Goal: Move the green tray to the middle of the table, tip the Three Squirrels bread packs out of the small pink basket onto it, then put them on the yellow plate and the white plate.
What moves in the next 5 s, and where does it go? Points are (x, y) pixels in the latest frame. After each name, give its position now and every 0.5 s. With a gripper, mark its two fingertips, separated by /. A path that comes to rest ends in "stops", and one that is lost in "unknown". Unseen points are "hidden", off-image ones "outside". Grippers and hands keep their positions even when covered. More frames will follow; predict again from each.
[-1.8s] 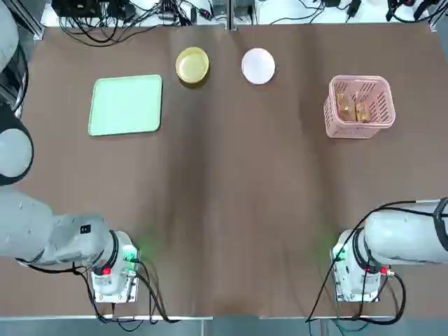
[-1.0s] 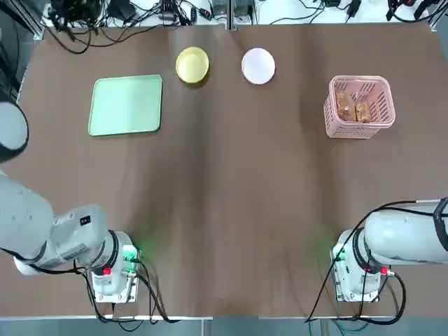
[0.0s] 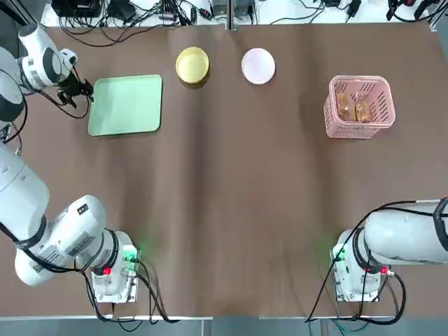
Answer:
green tray: (126, 105) (126, 105) (125, 104) (121, 120) (128, 136) (157, 140) (191, 134) (211, 135) (218, 137) stops
left gripper: (76, 107)/(93, 99) (84, 114)/(98, 107) (91, 111)/(94, 109) (86, 128)/(89, 125) (93, 138)/(96, 135) (122, 135)/(124, 131) (155, 129)/(158, 127) (176, 129)/(178, 127) (174, 125)/(185, 123) (140, 76)/(158, 71) outside
right gripper: (389, 20)/(416, 18) (389, 20)/(416, 18) (389, 20)/(416, 18) (389, 20)/(416, 18) (389, 20)/(416, 18) (389, 20)/(416, 18) (389, 20)/(416, 18) (389, 20)/(416, 18) (373, 33)/(399, 31) (352, 61)/(373, 59) (335, 84)/(354, 81)

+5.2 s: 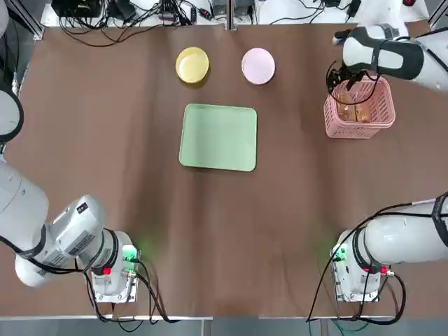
pink basket: (359, 106) (359, 106) (359, 106) (359, 106) (356, 105) (350, 93) (344, 74) (305, 72) (262, 82) (229, 94) (210, 97)
wrapped bread pack: (363, 111) (363, 111) (363, 111) (363, 111) (360, 110) (353, 98) (347, 78) (310, 75) (274, 85) (246, 99) (227, 105)
wrapped bread pack: (346, 107) (346, 107) (346, 108) (346, 109) (345, 108) (342, 96) (337, 76) (301, 73) (264, 82) (235, 96) (219, 101)
right gripper: (330, 92)/(348, 89) (326, 104)/(344, 100) (326, 108)/(339, 104) (325, 112)/(334, 108) (326, 111)/(330, 109) (324, 98)/(329, 97) (317, 75)/(321, 74) (282, 68)/(286, 67) (245, 71)/(249, 69) (215, 79)/(219, 77) (198, 81)/(202, 78)

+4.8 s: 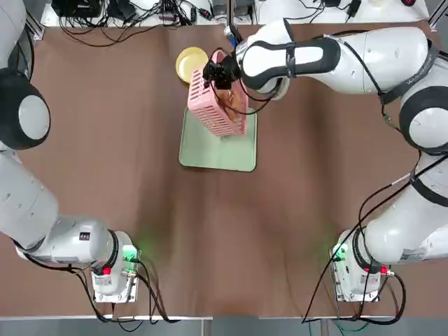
pink basket: (218, 96) (200, 99) (194, 102) (191, 102) (188, 102) (185, 105) (185, 104) (188, 104) (191, 106) (191, 104) (189, 99)
wrapped bread pack: (234, 104) (215, 107) (210, 111) (219, 113) (235, 114) (241, 112) stops
wrapped bread pack: (225, 100) (208, 103) (204, 106) hidden hidden hidden hidden hidden (218, 140) (228, 148) (237, 154)
right gripper: (206, 81)/(209, 78) (187, 81)/(191, 78) (182, 84)/(185, 81) (181, 83)/(184, 80) (182, 80)/(184, 77) (182, 85)/(184, 82) (185, 87)/(186, 84) (190, 91)/(191, 88) (195, 96)/(196, 93) (196, 95)/(197, 92) (196, 91)/(196, 88)

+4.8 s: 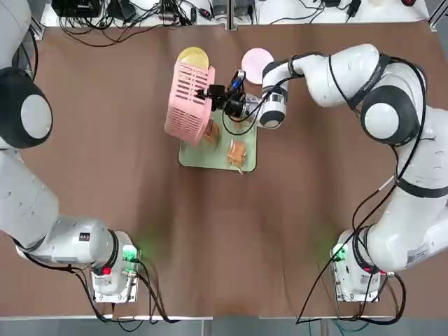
pink basket: (190, 102) (188, 93) (186, 84) (183, 76) (193, 69) (202, 63) (223, 66) (252, 77) (288, 89) (316, 102) (326, 108)
wrapped bread pack: (211, 131) (211, 131) (211, 131) (211, 131) (211, 131) (211, 131) (211, 131) (211, 131) (214, 134) (217, 137) (218, 139)
left gripper: outside outside outside outside outside (138, 56)/(158, 55) (156, 75)/(175, 78) (181, 96)/(199, 102) (192, 108)/(209, 114) (195, 115)/(212, 120) (194, 116)/(211, 121)
right gripper: (196, 94)/(197, 91) (195, 86)/(196, 83) (194, 78)/(195, 76) (193, 71)/(194, 68) (201, 58)/(202, 55) (209, 45)/(210, 42) (226, 45)/(227, 43) (249, 62)/(251, 59) (277, 78)/(280, 76) (296, 93)/(300, 91) (301, 101)/(305, 99)

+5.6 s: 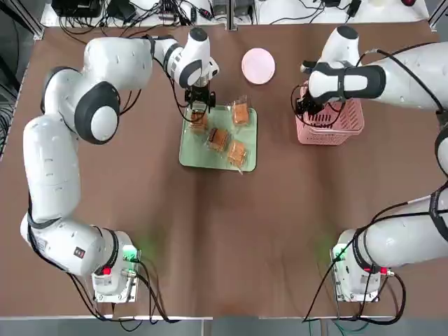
wrapped bread pack: (218, 139) (218, 139) (218, 139) (218, 139) (218, 139) (218, 140) (218, 141) (211, 142) (205, 147) (199, 146) (193, 145)
left gripper: (192, 108)/(209, 111) (190, 101)/(208, 105) (188, 94)/(207, 99) (195, 108)/(213, 115) (201, 122)/(219, 131) (206, 133)/(224, 144) (207, 135)/(225, 145) (202, 138)/(220, 149) (196, 143)/(212, 155) (189, 135)/(206, 147) (181, 127)/(199, 139)
right gripper: (299, 115)/(304, 113) (297, 110)/(307, 110) (295, 105)/(311, 106) (323, 72)/(344, 73) (351, 40)/(376, 40) (375, 13)/(404, 13) (381, 11)/(409, 11) (386, 8)/(415, 8) stops

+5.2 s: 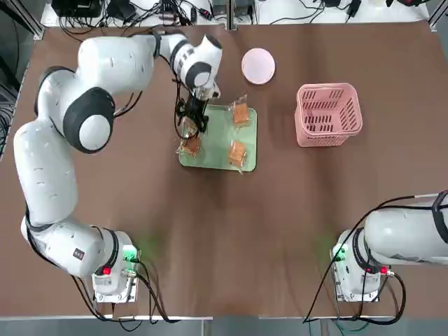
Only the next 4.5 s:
left gripper: (178, 124)/(197, 136) (202, 129)/(220, 141) (208, 143)/(226, 153) (213, 144)/(231, 153) (207, 136)/(225, 144) (203, 128)/(222, 134) (208, 116)/(227, 120) (212, 111)/(230, 115) (202, 97)/(221, 102) (183, 76)/(204, 82)

